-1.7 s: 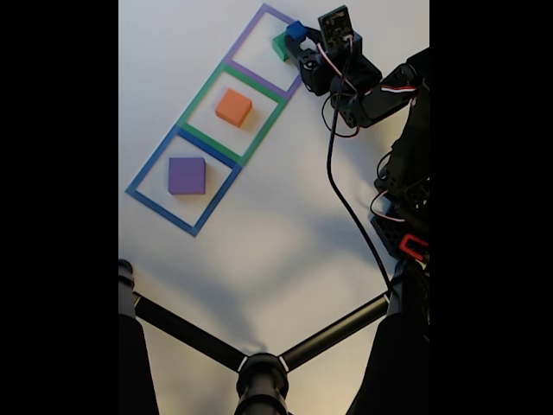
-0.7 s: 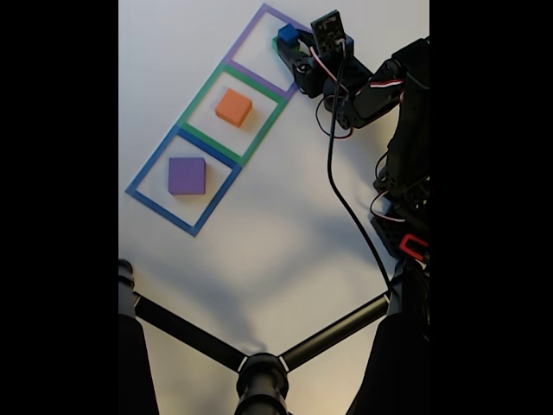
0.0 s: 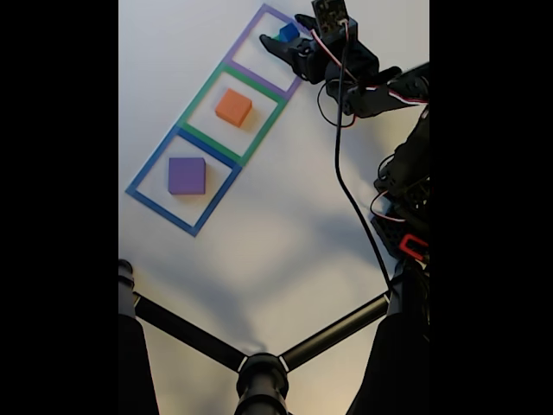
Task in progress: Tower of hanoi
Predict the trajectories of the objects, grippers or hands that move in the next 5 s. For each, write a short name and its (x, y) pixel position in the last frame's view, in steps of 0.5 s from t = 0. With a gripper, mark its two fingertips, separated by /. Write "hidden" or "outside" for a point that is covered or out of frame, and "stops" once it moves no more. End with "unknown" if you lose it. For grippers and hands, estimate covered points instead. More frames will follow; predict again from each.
black robot gripper: (261, 37)/(296, 16) (291, 34)/(320, 15) (321, 30)/(344, 13) (287, 72)/(324, 32) (259, 110)/(297, 57) (240, 139)/(275, 78) (235, 141)/(268, 81) (226, 143)/(258, 84) (219, 148)/(248, 88) (216, 144)/(244, 90) (214, 139)/(241, 93)

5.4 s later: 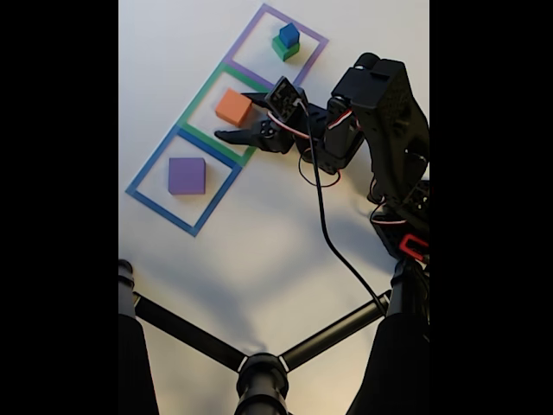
orange cube: (233, 107) (232, 107) (232, 107) (243, 97) (254, 86) (250, 97) (236, 122) (203, 157) (188, 167) (186, 171) (181, 170)
black robot gripper: (215, 133)/(240, 94) (220, 122)/(240, 95) (219, 121)/(239, 94) (233, 114)/(253, 84) (246, 107)/(267, 73) (244, 119)/(265, 81) (231, 144)/(251, 101) (198, 177)/(213, 139) (180, 186)/(192, 149) (179, 189)/(189, 153) (172, 188)/(184, 152)

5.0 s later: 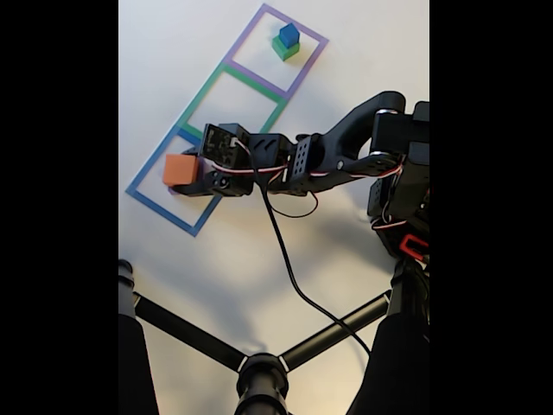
black robot gripper: (172, 188)/(184, 152) (178, 189)/(189, 153) (181, 203)/(191, 152) (144, 172)/(156, 124) (218, 83)/(225, 67) (311, 34)/(324, 22) (380, 1)/(398, 0) (347, 19)/(379, 0) (312, 32)/(355, 8) (277, 44)/(330, 16) (268, 51)/(317, 21)

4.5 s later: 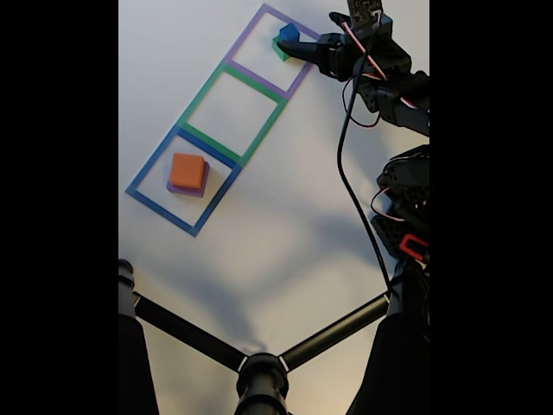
small blue cube: (289, 35) (289, 35) (289, 35) (289, 35) (289, 34) (292, 33) hidden hidden (306, 30) (283, 56) (256, 85)
black robot gripper: (277, 44)/(330, 16) (268, 51)/(317, 21) (262, 50)/(305, 24) (266, 45)/(299, 26) (272, 45)/(299, 30) (280, 39)/(300, 29) (282, 24)/(300, 17) (282, 6)/(301, 3) (295, 30)/(314, 16) (275, 70)/(294, 50) (248, 95)/(266, 77)

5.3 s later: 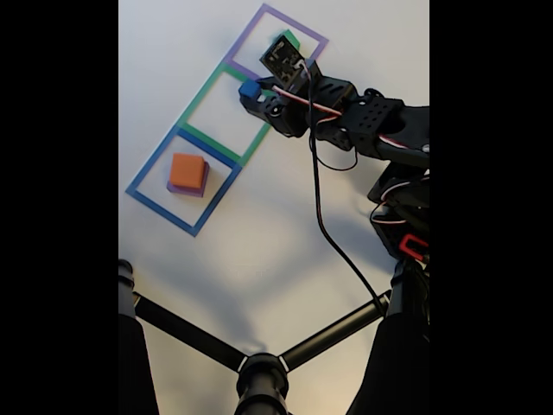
small blue cube: (250, 90) (243, 105) (239, 108) (236, 111) stops
black robot gripper: (241, 99)/(257, 81) (235, 116)/(250, 96) (230, 118)/(245, 99) (226, 121)/(240, 101) (216, 124)/(235, 94) (229, 86)/(240, 70) (285, 61)/(293, 52) (351, 58)/(372, 43) (320, 55)/(367, 29) (289, 58)/(337, 31) (270, 62)/(316, 34)

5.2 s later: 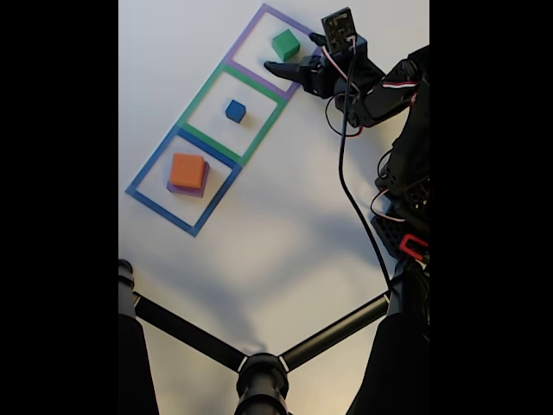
green cube: (286, 45) (286, 45) (288, 43) (290, 41) (288, 39) (281, 38) (281, 44) (290, 66) (282, 99) (249, 141) (223, 147)
black robot gripper: (265, 65)/(310, 35) (261, 64)/(305, 35) (267, 56)/(303, 33) (273, 48)/(301, 31) (273, 44)/(297, 30) (265, 46)/(291, 30) (266, 55)/(294, 34) (276, 84)/(304, 52) (271, 120)/(295, 82) (241, 160)/(256, 122) (210, 162)/(223, 131)

